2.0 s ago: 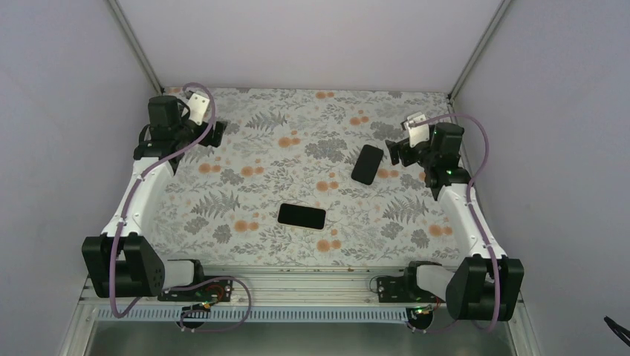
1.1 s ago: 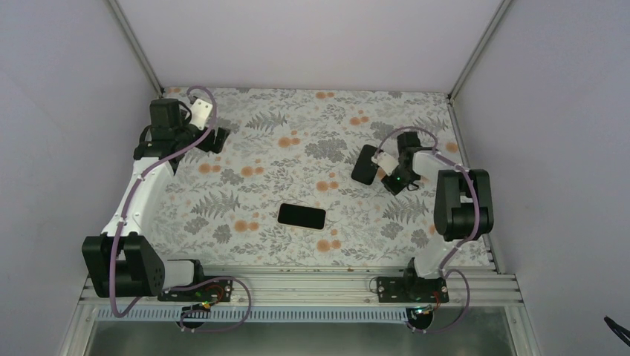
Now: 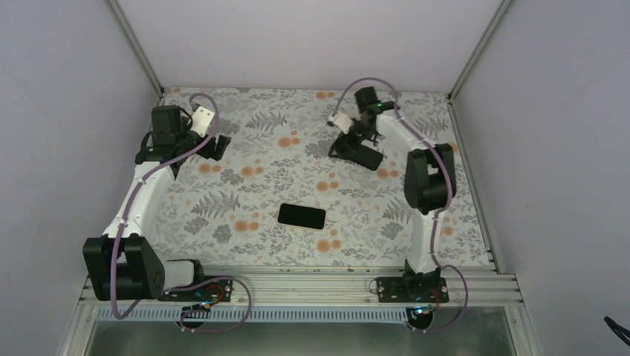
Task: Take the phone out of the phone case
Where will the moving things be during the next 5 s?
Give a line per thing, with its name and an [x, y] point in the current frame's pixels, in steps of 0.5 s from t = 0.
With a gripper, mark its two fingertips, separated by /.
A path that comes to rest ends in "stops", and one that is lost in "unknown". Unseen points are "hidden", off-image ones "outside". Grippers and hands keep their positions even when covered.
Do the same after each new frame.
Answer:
black phone with teal edge: [360, 154] [360, 154] [360, 154] [354, 156] [354, 156] [355, 157] [351, 158] [314, 151] [301, 144] [302, 148] [303, 151]
black phone case: [360, 154] [360, 154] [360, 154] [354, 156] [354, 156] [355, 157] [351, 158] [314, 151] [301, 144] [302, 148] [303, 151]
robot's left gripper: [201, 125]/[229, 139] [202, 125]/[230, 139] [200, 123]/[228, 138] [200, 125]/[229, 139] [201, 125]/[229, 140] [203, 126]/[230, 141] [234, 110]/[253, 129] [286, 127]/[294, 136] [290, 134]/[292, 136] [292, 143]/[293, 144] [294, 146]/[294, 149]
robot's right gripper: [331, 155]/[343, 137] [364, 155]/[375, 137] [364, 157]/[372, 142] [361, 174]/[370, 158] [355, 171]/[371, 155] [356, 171]/[371, 157] [357, 175]/[371, 161] [319, 165]/[331, 145] [302, 156]/[313, 135] [312, 159]/[323, 129] [332, 167]/[333, 149]

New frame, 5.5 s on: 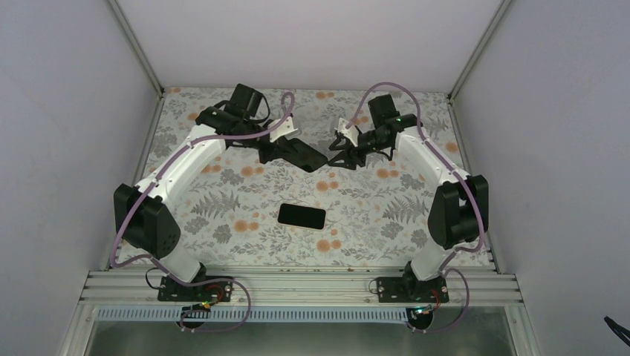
robot's left gripper: [296, 151]/[296, 153] [296, 151]/[296, 154] [305, 168]/[305, 170] [304, 167]/[304, 169] [304, 167]/[304, 169] [304, 166]/[304, 169] [304, 166]/[304, 169] [304, 166]/[304, 169] [304, 166]/[304, 168] [301, 163]/[302, 166] [297, 163]/[298, 166]
robot's right gripper: [329, 164]/[331, 149] [328, 161]/[331, 147] [330, 134]/[336, 120] [341, 168]/[346, 148] [338, 180]/[342, 162] [337, 179]/[340, 161] [337, 179]/[340, 162] [337, 179]/[340, 162] [335, 179]/[338, 163] [333, 172]/[336, 156] [322, 172]/[325, 153]

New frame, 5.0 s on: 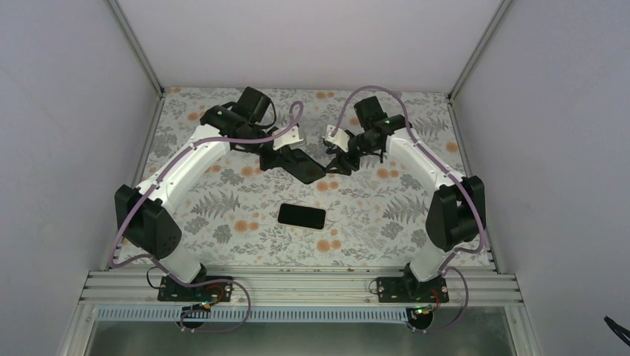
black phone with teal edge: [303, 166] [307, 168] [307, 161] [307, 153] [321, 167] [324, 168] [324, 168] [324, 168] [325, 167] [328, 168] [318, 152]
black phone case: [303, 166] [307, 168] [307, 161] [307, 153] [321, 167] [324, 168] [324, 168] [324, 168] [325, 167] [328, 168] [318, 152]
robot's left gripper: [297, 162]/[298, 165] [299, 162]/[300, 165] [302, 156]/[303, 161] [286, 105]/[297, 138] [277, 95]/[291, 130] [278, 105]/[292, 137] [283, 112]/[300, 132] [284, 116]/[301, 133] [273, 118]/[291, 134] [287, 120]/[300, 134] [296, 131]/[306, 138]
robot's right gripper: [324, 171]/[326, 153] [315, 171]/[314, 153] [320, 167]/[320, 166] [322, 151]/[322, 151] [321, 133]/[321, 133] [325, 152]/[337, 134] [320, 183]/[337, 165] [314, 178]/[334, 161] [316, 175]/[336, 160] [324, 175]/[340, 161] [311, 159]/[327, 142]

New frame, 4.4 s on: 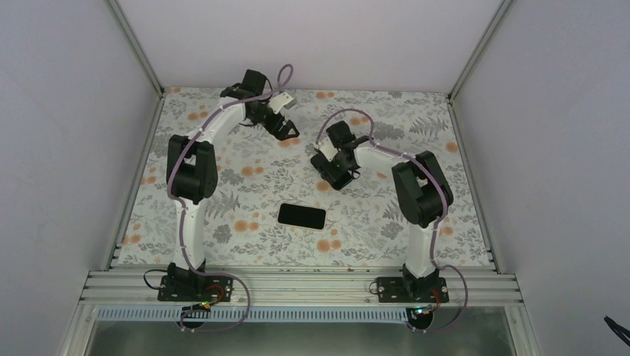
black phone with teal edge: [330, 170] [319, 153] [312, 147] [310, 149] [308, 152] [307, 152] [307, 152] [306, 151] [305, 155] [304, 158] [300, 159]
black phone case: [330, 170] [319, 153] [312, 147] [310, 149] [308, 152] [307, 152] [307, 152] [306, 151] [305, 155] [304, 158] [300, 159]
robot's left gripper: [284, 121]/[298, 135] [295, 130]/[306, 138] [304, 138]/[305, 139] [302, 145]/[302, 146] [294, 145]/[293, 147] [294, 146]/[294, 148] [295, 147]/[294, 148] [294, 146]/[294, 148] [295, 146]/[295, 148] [295, 152]/[294, 153] [294, 155]/[294, 156]
robot's right gripper: [324, 176]/[339, 163] [312, 159]/[328, 142] [304, 152]/[320, 135] [309, 160]/[323, 136] [342, 165]/[343, 148] [338, 165]/[338, 149] [331, 162]/[332, 148] [330, 160]/[331, 147] [327, 158]/[331, 145] [316, 168]/[318, 149] [307, 176]/[305, 164]

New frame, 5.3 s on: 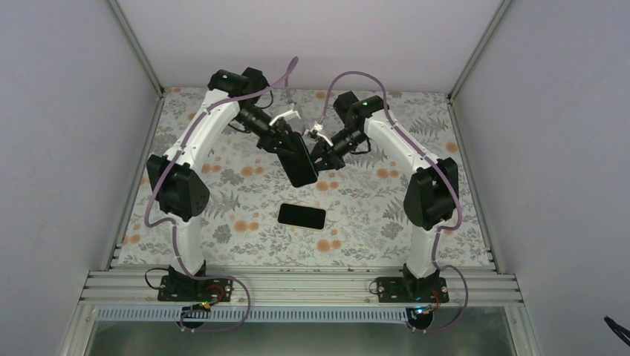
black phone with teal edge: [297, 159] [316, 123] [331, 67] [332, 63] [335, 55] [333, 56] stops
black phone case: [297, 159] [316, 123] [331, 67] [332, 63] [335, 55] [333, 56] stops
robot's left gripper: [300, 148]/[299, 155] [290, 97]/[292, 134] [305, 82]/[320, 118] [316, 66]/[337, 95] [314, 64]/[336, 92] [313, 57]/[337, 85] [319, 61]/[341, 90] [319, 65]/[341, 93] [314, 65]/[336, 94] stops
robot's right gripper: [305, 171]/[304, 170] [326, 146]/[326, 145] [335, 72]/[336, 72] [335, 81]/[336, 81] [337, 73]/[338, 73] [335, 74]/[335, 74] stops

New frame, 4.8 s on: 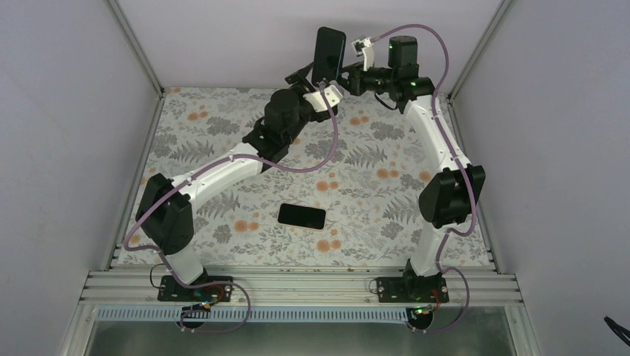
black phone with teal edge: [329, 56] [329, 56] [329, 55] [329, 54] [330, 50] [331, 50] [331, 57] [329, 61] [328, 64] [283, 51] [269, 114]
black phone case: [329, 56] [329, 56] [329, 55] [329, 54] [330, 50] [331, 50] [332, 58] [330, 62] [329, 66] [341, 90] [353, 120]
robot's left gripper: [313, 64]/[336, 93] [314, 68]/[336, 96] [314, 65]/[337, 92] [311, 62]/[334, 88] [317, 65]/[332, 80] [319, 68]/[329, 74] [327, 79]/[332, 82] [327, 82]/[330, 84] [321, 83]/[324, 86] [282, 64]/[284, 65] [275, 118]/[276, 119]
robot's right gripper: [331, 75]/[332, 75] [331, 75]/[332, 75] [331, 75]/[332, 74] [331, 74]/[332, 73] [331, 69]/[331, 68] [329, 73]/[330, 72] [331, 82]/[332, 81] [333, 84]/[334, 83] [330, 86]/[331, 85] [349, 105]/[350, 104] [358, 131]/[359, 130]

